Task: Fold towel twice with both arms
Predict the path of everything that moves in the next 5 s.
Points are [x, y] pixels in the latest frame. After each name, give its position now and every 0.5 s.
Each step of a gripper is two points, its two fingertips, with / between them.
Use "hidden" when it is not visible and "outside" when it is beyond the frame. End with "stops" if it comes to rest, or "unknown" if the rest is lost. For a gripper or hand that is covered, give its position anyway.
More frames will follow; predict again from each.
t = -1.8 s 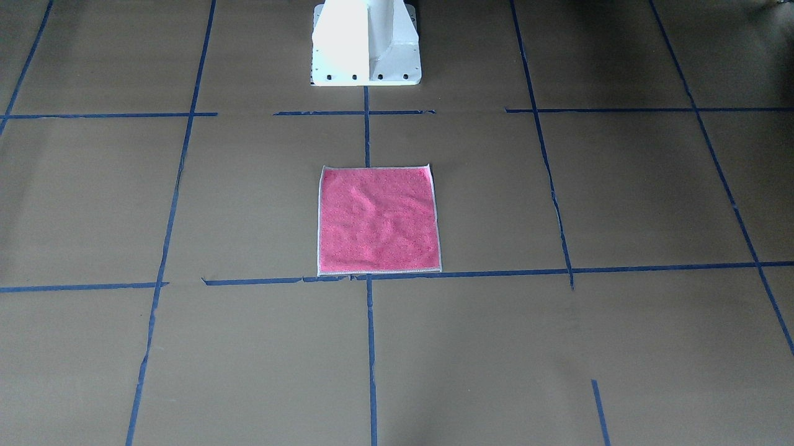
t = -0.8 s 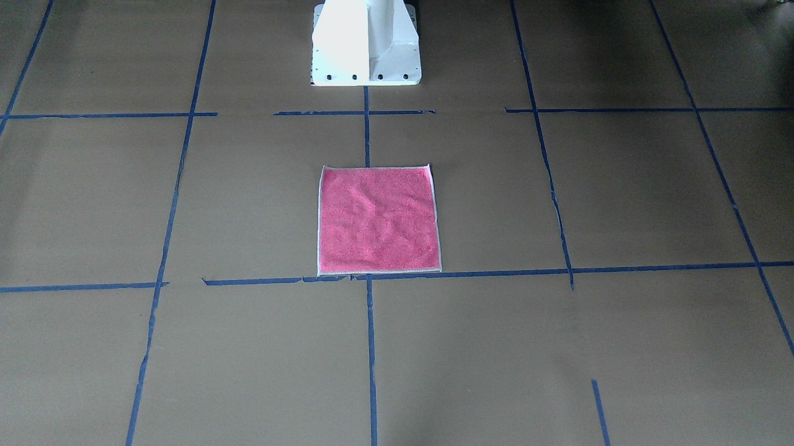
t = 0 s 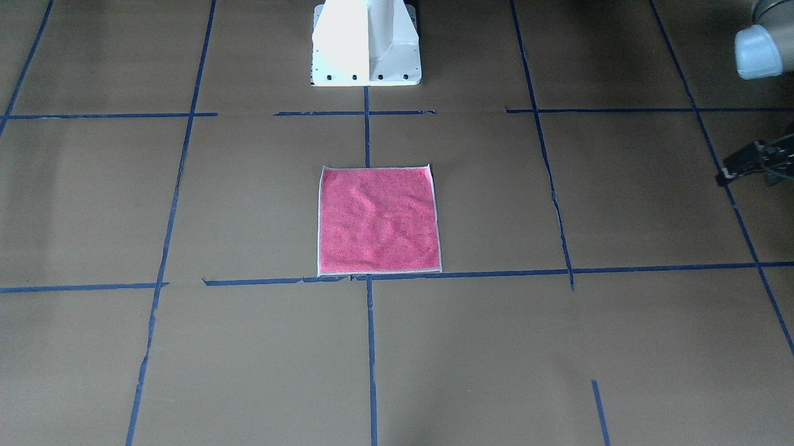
robot's left gripper: [761, 182]/[717, 183] [587, 179]/[544, 186] [477, 172]/[438, 184] [444, 173]/[411, 184] [438, 169]/[410, 179] [436, 169]/[411, 177] [434, 171]/[417, 177] [429, 171]/[426, 172] stops
robot's right gripper: outside outside [119, 234]/[76, 235] [211, 227]/[172, 223] [267, 209]/[229, 204] [284, 201]/[246, 196] [290, 198]/[252, 194] [303, 194]/[265, 189] [317, 186]/[280, 181] [333, 175]/[297, 168] [336, 175]/[302, 167]

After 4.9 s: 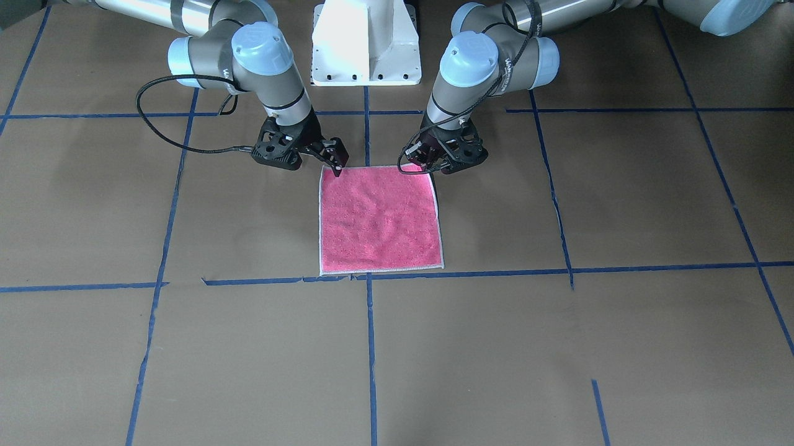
pink and gray towel: [380, 219] [380, 219] [380, 219] [380, 218] [380, 222] [380, 225] [380, 230] [380, 237] [381, 245] stops
robot's left gripper: [424, 168]/[424, 168] [424, 168]/[424, 168] [425, 168]/[425, 168] [425, 168]/[425, 169] [426, 170]/[425, 171] [433, 184]/[432, 185] [429, 193]/[429, 193] [435, 222]/[435, 222] [438, 252]/[432, 255] [464, 262]/[433, 279] [460, 247]/[424, 264]
robot's right gripper: [337, 174]/[301, 166] [330, 178]/[305, 172] [323, 178]/[314, 175] [323, 175]/[323, 175] [325, 174]/[325, 174] [320, 182]/[320, 182] [324, 210]/[324, 210] [322, 235]/[322, 235] [325, 261]/[325, 261] [313, 295]/[293, 285] [300, 306]/[260, 285]

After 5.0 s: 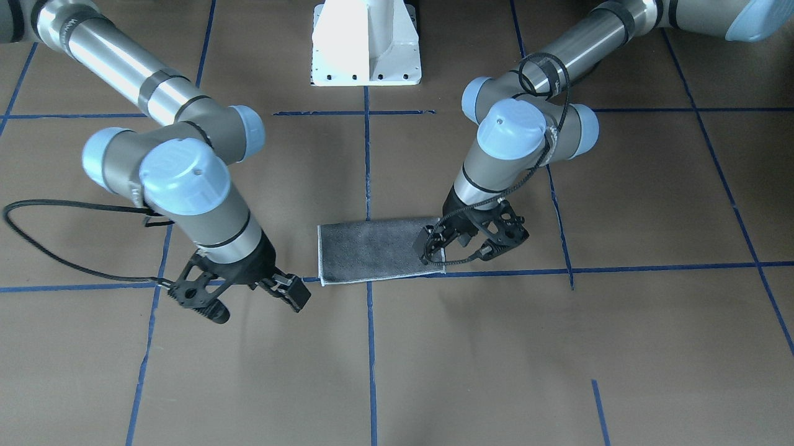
pink and gray towel: [381, 250] [381, 250] [381, 250] [381, 250] [381, 250] [381, 250] [379, 250] [375, 251] [360, 251] [347, 251] [343, 247]
robot's left gripper: [459, 244]/[424, 261] [451, 213]/[419, 233] [438, 206]/[412, 222] [439, 212]/[417, 225] [445, 218]/[424, 232] [440, 221]/[426, 230] [431, 224]/[427, 227] [409, 228]/[408, 228] [355, 244]/[354, 244] [326, 233]/[325, 233] [312, 221]/[310, 222]
robot's right gripper: [297, 306]/[256, 286] [242, 298]/[197, 282] [188, 282]/[140, 270] [170, 282]/[121, 270] [165, 281]/[116, 270] [160, 283]/[111, 271] [158, 283]/[109, 271] [141, 278]/[92, 268] [111, 255]/[62, 248] [97, 250]/[47, 244] [95, 251]/[45, 245]

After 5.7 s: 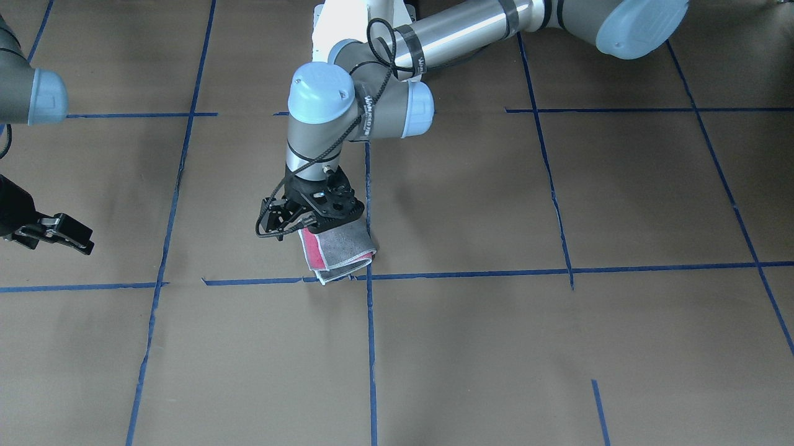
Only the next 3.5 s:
robot's left gripper: [325, 222]/[282, 237] [408, 217]/[365, 231] [562, 193]/[515, 198] [772, 195]/[715, 195] outside outside outside outside
robot's right gripper: [89, 249]/[38, 244] [38, 240]/outside outside outside outside outside outside outside

